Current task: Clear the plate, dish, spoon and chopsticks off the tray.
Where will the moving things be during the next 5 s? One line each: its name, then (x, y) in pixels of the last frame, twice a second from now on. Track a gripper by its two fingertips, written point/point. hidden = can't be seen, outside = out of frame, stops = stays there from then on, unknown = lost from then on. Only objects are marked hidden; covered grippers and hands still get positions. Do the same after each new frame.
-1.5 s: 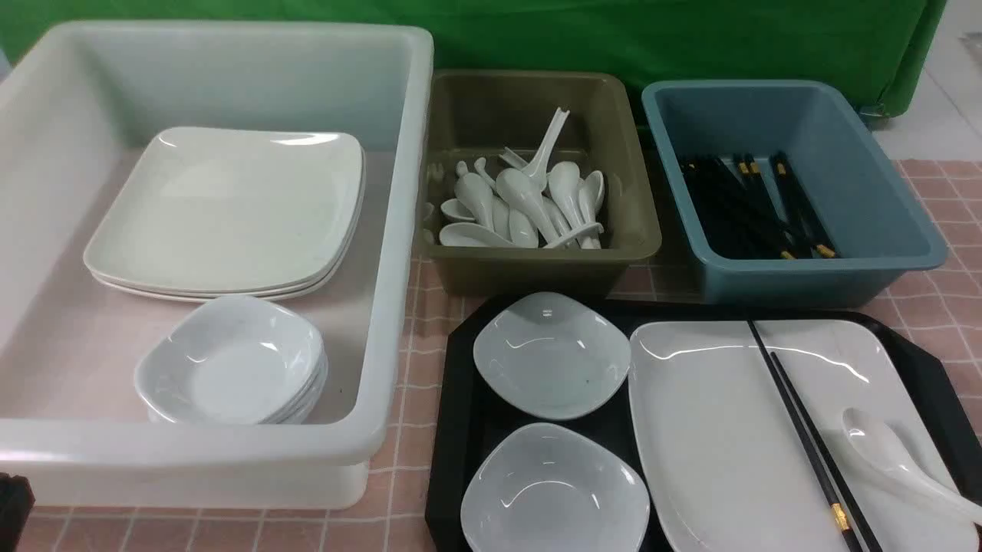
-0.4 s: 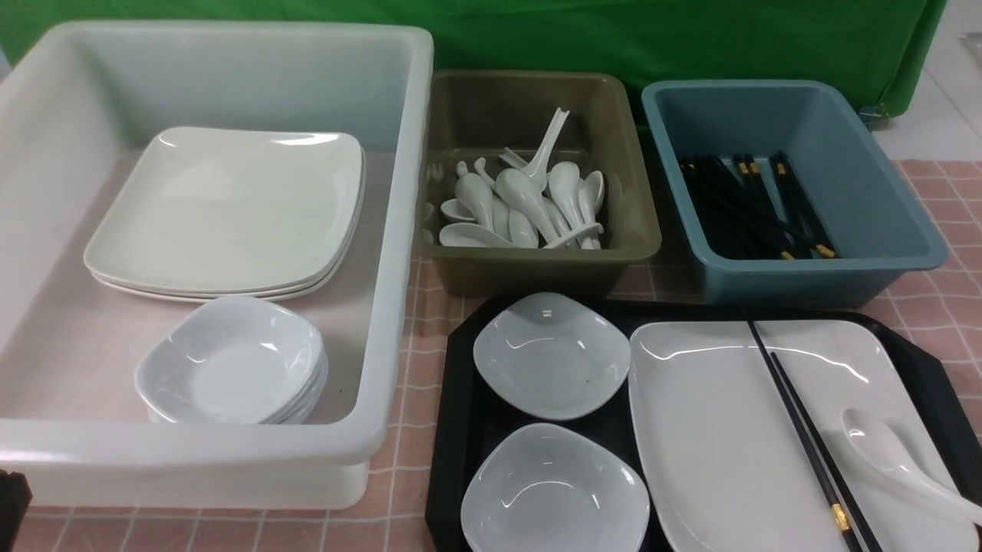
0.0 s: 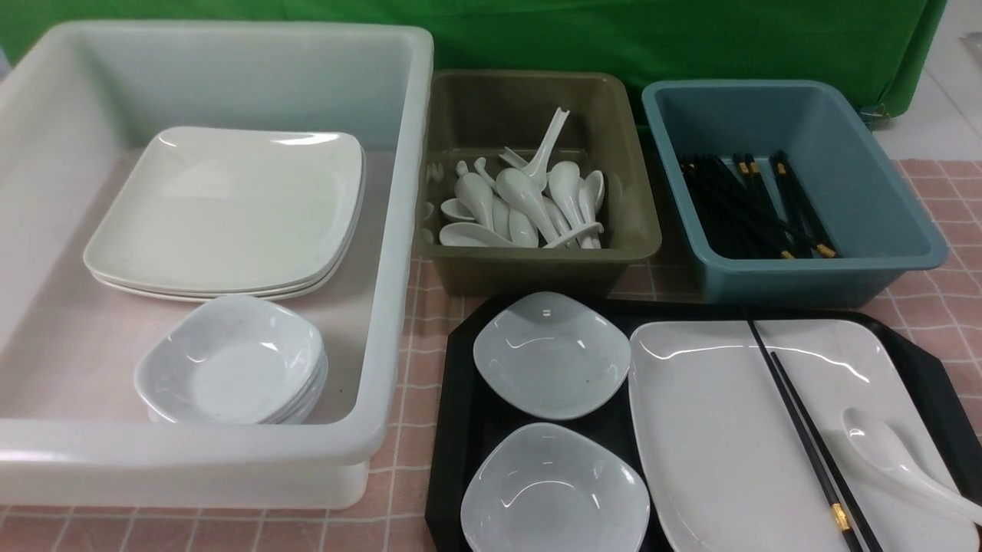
white ceramic spoon: (908, 466) (908, 466) (908, 466) (908, 466) (908, 466) (911, 465) (887, 325) (636, 133) (553, 164) (545, 181) (545, 181)
robot's left gripper: outside outside (212, 364)/(213, 364) outside (662, 548)/(663, 549) (668, 533)/(669, 534) (589, 328)/(590, 329) (298, 150)/(299, 151) (284, 179)/(285, 179) (449, 421)/(450, 422) (535, 550)/(536, 550)
robot's right gripper: outside outside outside (980, 524)/outside (914, 506)/(964, 465) (920, 504)/(938, 490) (861, 344)/(883, 334) (581, 100)/(601, 99) (574, 127)/(610, 123) (839, 393)/(882, 377) (799, 503)/(864, 490)

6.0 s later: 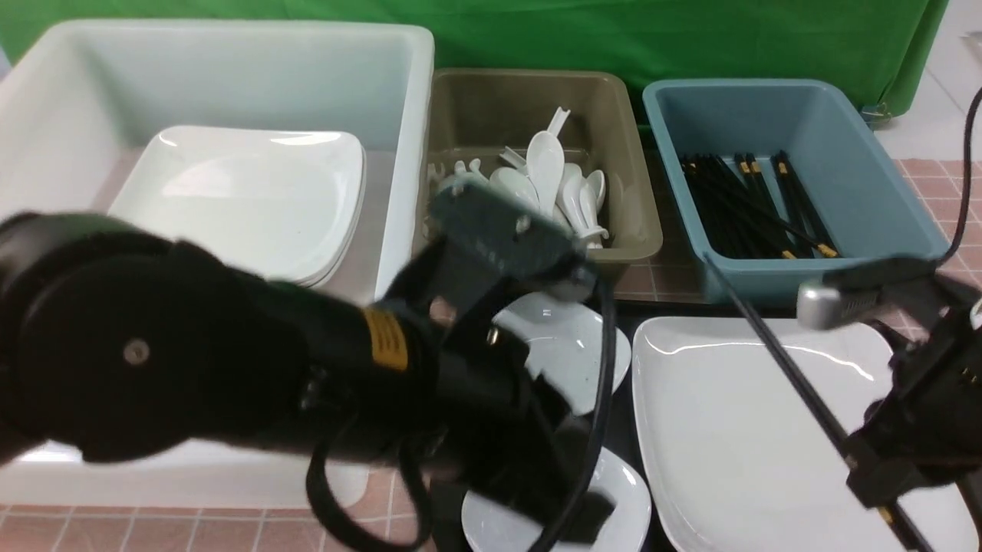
pair of black chopsticks: (822, 414) (820, 171) (779, 117) (736, 209) (740, 205) (740, 205) (740, 205) (740, 205) (740, 205) (740, 205) hidden
small white dish: (555, 497) (555, 497) (555, 497) (555, 497) (555, 497) (555, 497) (555, 497) (554, 502) (569, 454) (515, 280) (345, 317)
small white dish: (551, 356) (551, 356) (551, 356) (551, 356) (551, 356) (551, 356) (553, 357) (573, 363) (558, 348) stops
robot's left gripper: (583, 453)/(584, 454) (630, 196)/(631, 197) (623, 215)/(625, 215) (609, 254)/(610, 255) (518, 341)/(519, 342) (539, 427)/(544, 432) (519, 412)/(560, 451) (521, 452)/(552, 477) (551, 421)/(555, 424) (397, 166)/(400, 167) (140, 273)/(142, 273)
robot's right gripper: (857, 496)/(868, 492) (825, 203)/(836, 200) (769, 139)/(778, 138) (765, 190)/(805, 188) (843, 299)/(846, 298) (943, 549)/(947, 547) (915, 550)/(918, 547) (913, 543)/(915, 539) (920, 515)/(922, 511) (881, 317)/(882, 312) (524, 265)/(526, 261)

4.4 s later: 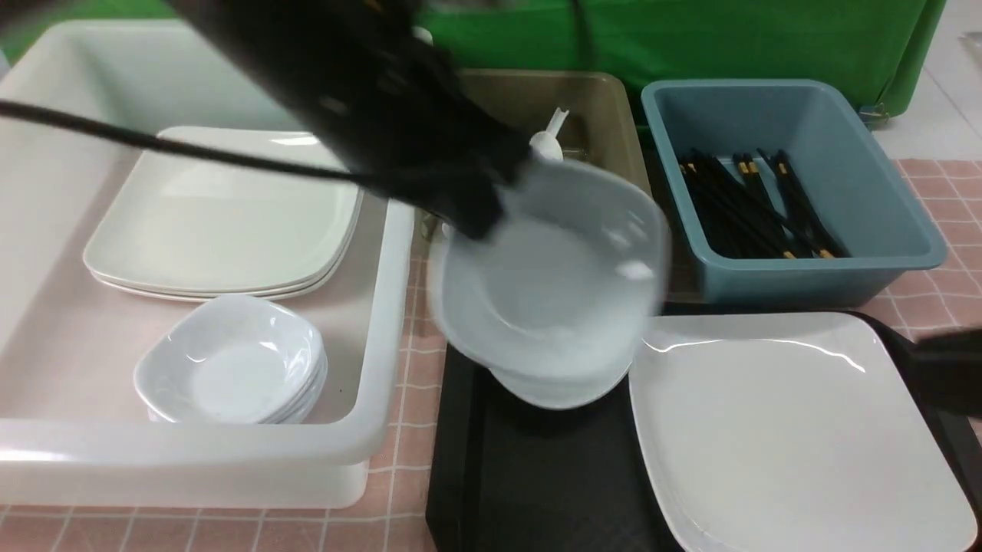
small white dish: (549, 273) (379, 310) (209, 347) (233, 359) stops
small white dish: (557, 347) (557, 347) (557, 347) (557, 347) (557, 347) (546, 322) (535, 298) (316, 203) (206, 304) (230, 353) (226, 353)
robot's left gripper: (486, 219)/(488, 220) (142, 257)/(145, 257) (124, 312)/(163, 311) (363, 230)/(367, 231) (588, 382)/(600, 401) (573, 374)/(599, 425) (574, 372)/(577, 377) (406, 92)/(409, 94) (262, 287)/(264, 288) (223, 292)/(281, 322) (426, 190)/(447, 196)
robot's right gripper: (925, 370)/(927, 365) (591, 268)/(592, 264) (523, 244)/(526, 240) (897, 223)/(900, 220) outside (929, 434)/(932, 431) (901, 409)/(904, 406) (813, 213)/(814, 210) (524, 290)/(526, 287) (553, 279)/(555, 276) (917, 213)/(921, 210)

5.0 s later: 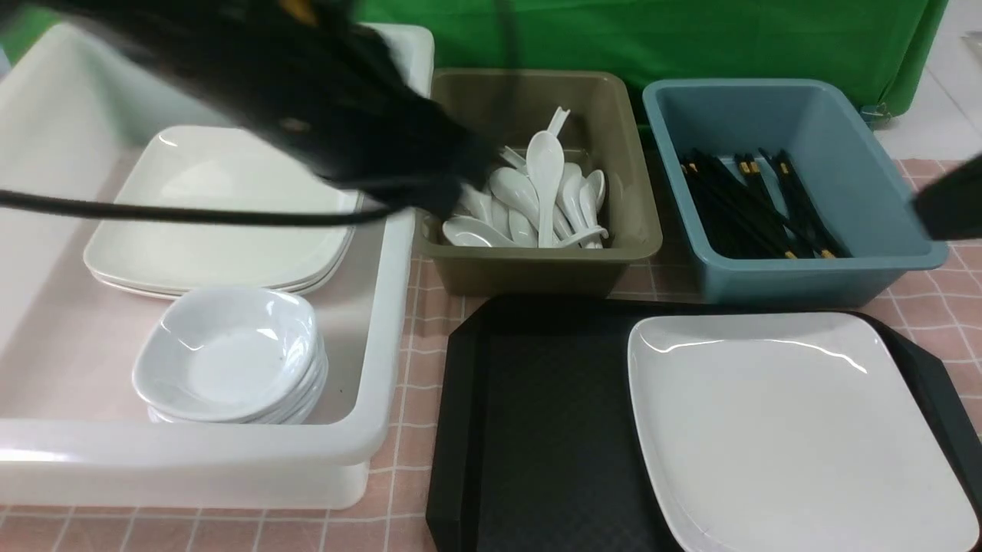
white square plate: (799, 435) (799, 435) (783, 414) (756, 378) (728, 342) (572, 160) (279, 8) (216, 111) (193, 174) (216, 191) (227, 202)
robot's left gripper: (426, 190)/(447, 196) (627, 329)/(657, 338) (629, 348)/(681, 360) (651, 362)/(666, 366) (684, 205)/(687, 206) (565, 5)/(568, 6) outside (9, 107)/(11, 104) (52, 180)/(54, 176) (78, 246)/(112, 210) (121, 158)/(142, 144)
robot's right gripper: (917, 213)/(921, 210) outside outside outside outside outside (770, 163)/(772, 159) (660, 165)/(663, 162) (623, 141)/(626, 138) (587, 91)/(591, 90) (646, 78)/(650, 77)

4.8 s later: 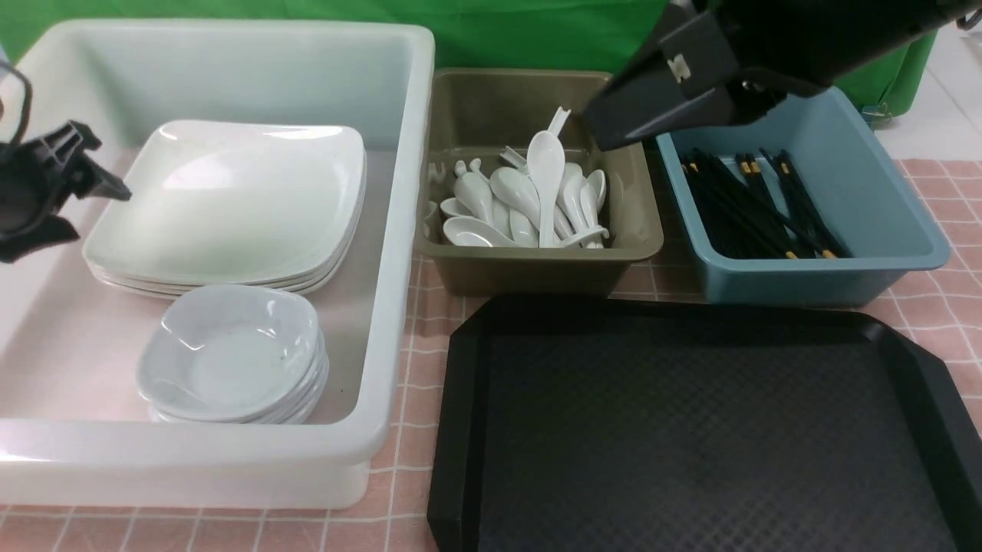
robot's left gripper: (78, 224)/(121, 186) outside (122, 217)/(122, 217) (124, 370)/(125, 370) (121, 374)/(123, 374) (58, 368)/(61, 369) outside (14, 483)/(17, 483) stops
robot's right gripper: (598, 121)/(601, 120) outside outside outside outside outside outside outside outside outside outside

